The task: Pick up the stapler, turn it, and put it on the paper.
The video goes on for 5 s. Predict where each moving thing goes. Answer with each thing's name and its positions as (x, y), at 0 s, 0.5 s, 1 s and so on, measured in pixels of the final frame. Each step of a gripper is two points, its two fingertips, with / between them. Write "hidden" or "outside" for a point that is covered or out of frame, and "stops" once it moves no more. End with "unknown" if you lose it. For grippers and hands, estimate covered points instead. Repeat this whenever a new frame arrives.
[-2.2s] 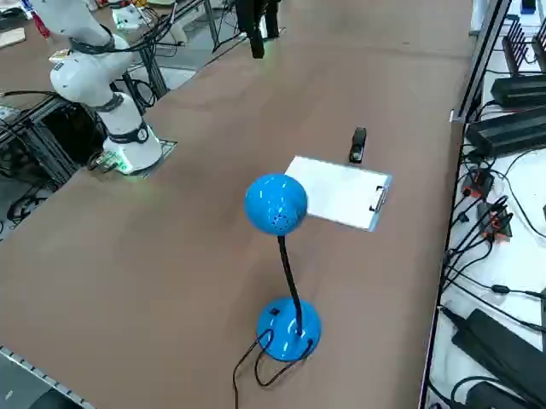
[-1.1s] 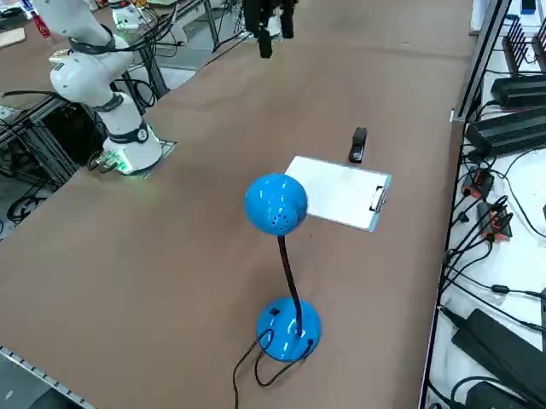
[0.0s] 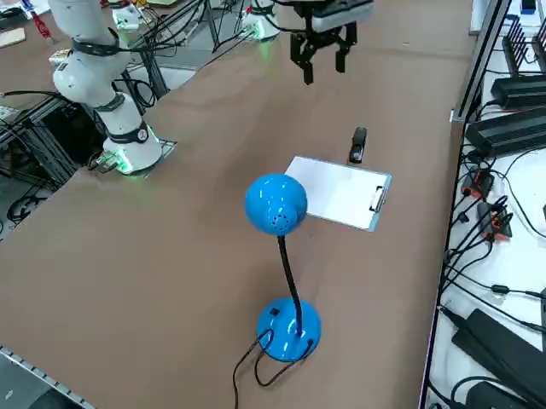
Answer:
black stapler: (358, 145) (358, 145) (358, 145) (358, 145) (358, 145) (358, 145) (358, 145) (358, 145) (358, 145) (359, 136) (359, 123)
gripper: (308, 84)/(341, 72) (327, 95)/(360, 88) (339, 109)/(371, 107) (353, 121)/(383, 121) (352, 129)/(381, 131) (350, 131)/(378, 133) (347, 135)/(376, 138) (346, 138)/(374, 141) (348, 140)/(371, 143) (354, 142)/(367, 143) (359, 124)/(372, 122)

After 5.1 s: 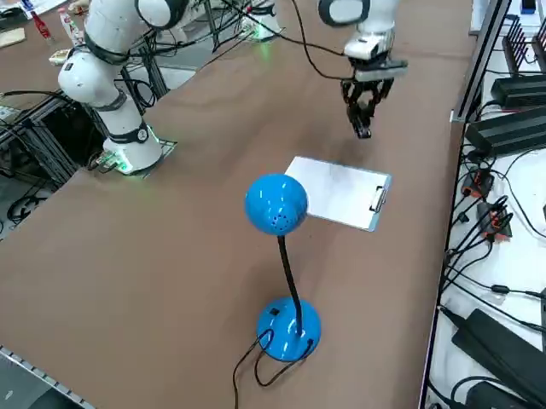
black stapler: (359, 120) (343, 129) (334, 140) (331, 154) (328, 169) (329, 173) (329, 176) stops
gripper: (356, 119)/(369, 117) (341, 124)/(352, 120) (336, 143)/(344, 137) (336, 163)/(340, 155) (334, 172)/(337, 163) (335, 176)/(338, 168) (334, 180)/(337, 171) (334, 180)/(338, 172) (334, 183)/(337, 175) (334, 184)/(338, 174) (336, 181)/(344, 161)

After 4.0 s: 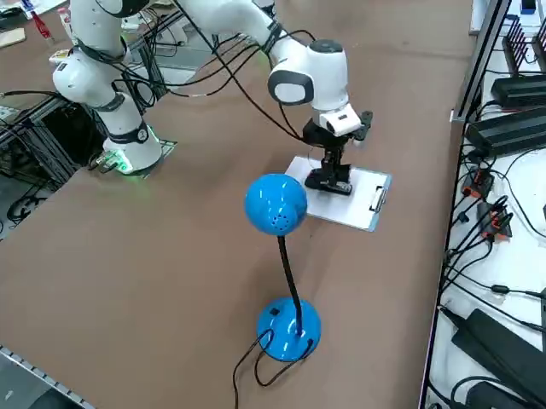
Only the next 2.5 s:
gripper: (334, 183)/(337, 175) (334, 184)/(338, 174) (336, 181)/(344, 161) (335, 148)/(343, 129) (318, 100)/(331, 81) (283, 66)/(299, 48)

